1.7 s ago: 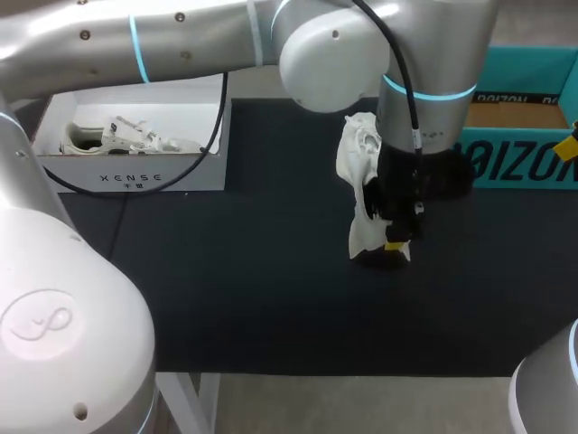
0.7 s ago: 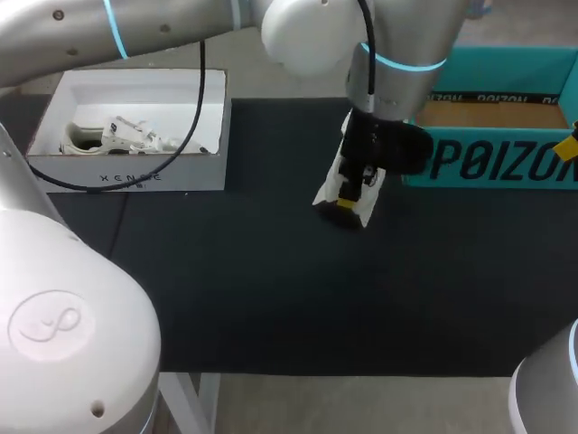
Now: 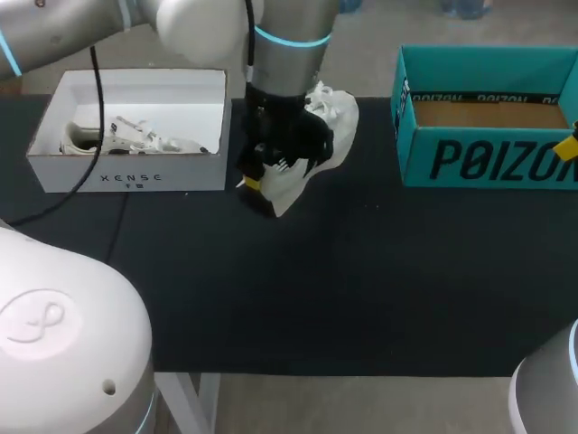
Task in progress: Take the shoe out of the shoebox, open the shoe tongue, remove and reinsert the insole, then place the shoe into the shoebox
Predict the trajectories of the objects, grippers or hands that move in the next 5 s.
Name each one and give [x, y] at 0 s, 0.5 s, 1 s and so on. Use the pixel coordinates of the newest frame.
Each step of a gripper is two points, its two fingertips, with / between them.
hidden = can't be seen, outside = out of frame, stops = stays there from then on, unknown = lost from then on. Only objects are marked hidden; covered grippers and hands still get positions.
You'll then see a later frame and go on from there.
white sneaker with black logo: [303, 147] [240, 118] [201, 99] [179, 86] [156, 72] [158, 68] [143, 57] [135, 52] [143, 47] [141, 48] [139, 60]
left gripper: [252, 188]/[258, 183] [202, 156]/[207, 150] [172, 133]/[177, 127] [155, 115]/[159, 108] [139, 97]/[142, 90] [141, 91]/[144, 85] [127, 80]/[130, 74] [118, 73]/[122, 68] [111, 67]/[116, 63] [87, 66]/[94, 62] [67, 67]/[76, 63]

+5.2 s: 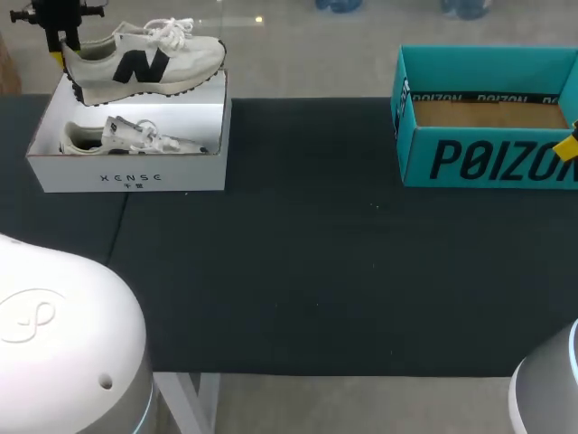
white sneaker with black logo: [140, 66] [138, 77] [136, 78] [133, 77] [135, 83] [137, 90] [143, 105] [146, 115] stops
left gripper: [62, 66]/[71, 63] [59, 62]/[68, 61] [59, 53]/[68, 53] [58, 55]/[67, 54] [61, 64]/[71, 63] [65, 76]/[75, 74] [72, 93]/[81, 92] [74, 101]/[89, 102] [64, 105]/[92, 108] [47, 116]/[83, 117] [30, 127]/[74, 126]

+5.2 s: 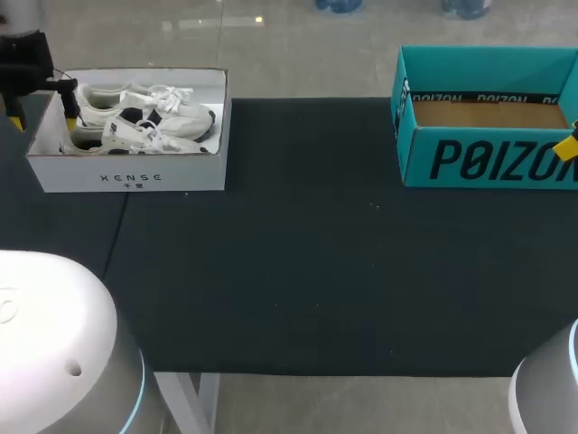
white sneaker with black logo: [134, 146] [134, 146] [134, 146] [134, 146] [135, 142] [133, 129] [116, 85] [101, 51] [95, 38] [114, 58] [160, 101]
left gripper: [23, 131]/[70, 130] [36, 141]/[83, 141] [42, 141]/[90, 141] [52, 142]/[87, 142] [60, 139]/[80, 139] [61, 127]/[69, 126] [35, 77]/[44, 76] [14, 37]/[23, 35] [5, 23]/[15, 22] [22, 42]/[32, 42] [65, 83]/[76, 84]

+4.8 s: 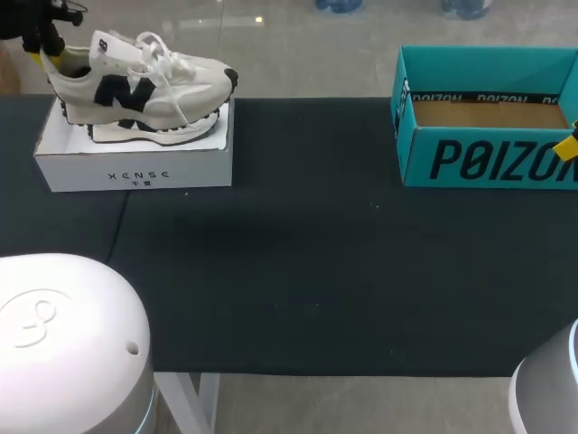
white sneaker with black logo: [138, 86] [194, 124] [249, 163] [297, 192] [312, 187] [318, 184] [329, 215] [339, 251] [342, 278] [345, 282] [345, 282]
left gripper: [43, 68]/[55, 69] [97, 106]/[108, 106] [150, 144]/[162, 144] [196, 174]/[208, 174] [214, 171]/[225, 170] [222, 171]/[233, 170] [236, 201]/[247, 200] [254, 242]/[265, 242] [262, 270]/[273, 270] [266, 268]/[281, 273] [262, 259]/[291, 264]

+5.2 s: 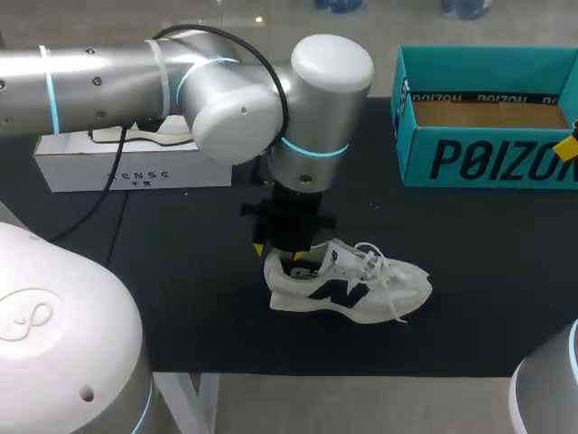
left gripper: [260, 256]/[294, 260] [216, 274]/[260, 267] [171, 292]/[225, 274] [163, 304]/[211, 273] [164, 314]/[202, 271] [165, 324]/[193, 269] [188, 313]/[200, 260] [217, 308]/[230, 261] [223, 305]/[239, 262] [232, 307]/[248, 263] [251, 307]/[262, 261]

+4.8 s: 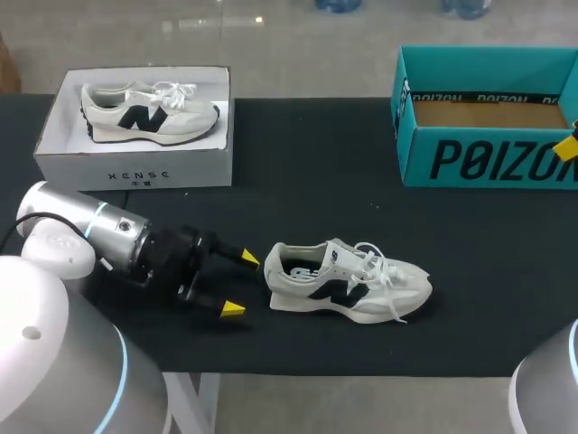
left gripper: [246, 309]/[259, 264] [258, 304]/[266, 258] [262, 299]/[268, 254] [270, 306]/[275, 258] [275, 306]/[278, 259] [279, 307]/[282, 260] [282, 306]/[285, 260] stops
right gripper: [558, 155]/[576, 167] [558, 155]/[576, 167] [558, 155]/[576, 167] [558, 155]/[576, 167] [558, 155]/[576, 167] [558, 155]/[576, 167] [558, 155]/[576, 167] [534, 161]/[560, 168] [472, 176]/[513, 171] [409, 193]/[461, 187] [358, 207]/[415, 206]

